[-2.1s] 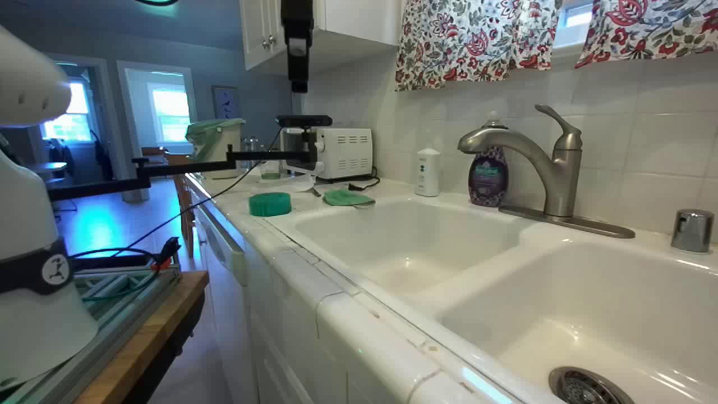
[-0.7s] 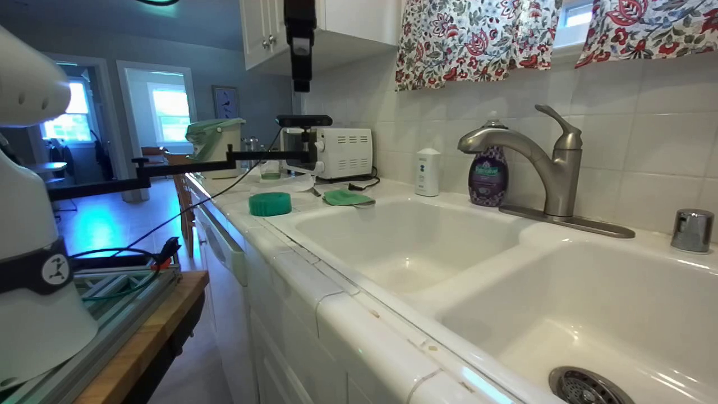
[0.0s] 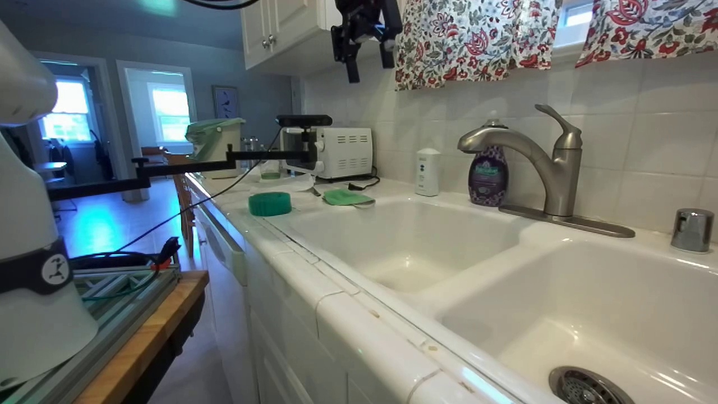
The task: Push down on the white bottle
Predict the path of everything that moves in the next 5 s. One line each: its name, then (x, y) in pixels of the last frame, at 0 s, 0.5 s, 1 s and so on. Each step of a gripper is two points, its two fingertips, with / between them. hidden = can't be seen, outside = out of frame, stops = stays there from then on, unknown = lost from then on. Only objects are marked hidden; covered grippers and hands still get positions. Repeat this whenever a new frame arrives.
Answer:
gripper: (389, 68)/(357, 83) (406, 59)/(369, 73) (404, 55)/(368, 68) (420, 57)/(384, 70) (437, 78)/(404, 87) (429, 89)/(408, 93) (425, 101)/(423, 102) (426, 110)/(426, 110) (427, 117)/(427, 117) (428, 126)/(428, 126) (428, 123)/(428, 123)

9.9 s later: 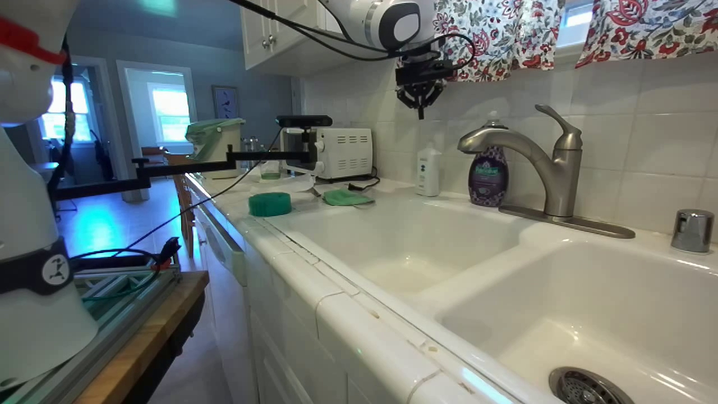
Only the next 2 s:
gripper: (422, 118)/(422, 118) (397, 100)/(397, 100) (378, 94)/(365, 93) (385, 83)/(353, 81) (385, 82)/(352, 80)

